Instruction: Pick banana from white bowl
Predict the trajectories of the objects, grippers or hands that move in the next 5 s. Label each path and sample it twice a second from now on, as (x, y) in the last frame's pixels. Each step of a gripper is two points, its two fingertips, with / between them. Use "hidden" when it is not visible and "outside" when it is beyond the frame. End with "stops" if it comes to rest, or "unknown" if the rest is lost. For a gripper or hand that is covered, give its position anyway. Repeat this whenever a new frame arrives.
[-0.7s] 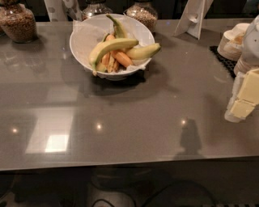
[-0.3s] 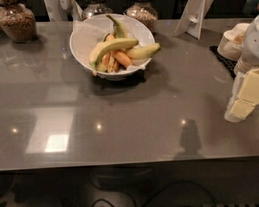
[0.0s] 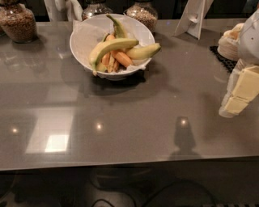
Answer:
robot gripper: (224, 114)/(220, 42) (187, 93)/(181, 21) (166, 81)/(159, 11) (154, 74)/(145, 6) (142, 67)/(131, 1) (128, 61)/(118, 8) (114, 54)/(105, 15) (108, 49)/(103, 33) (108, 52)/(102, 35) (109, 55)/(102, 36) (108, 54)/(101, 38)

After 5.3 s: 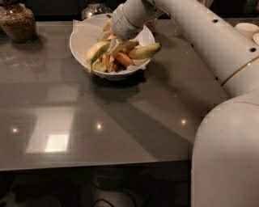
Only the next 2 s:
yellow-green banana: (109, 47) (110, 47) (113, 46) (120, 43) (129, 37)
robot gripper: (107, 54)/(100, 40) (108, 54)/(101, 39) (111, 53)/(105, 38) (120, 49)/(111, 33) (134, 44)/(122, 24)

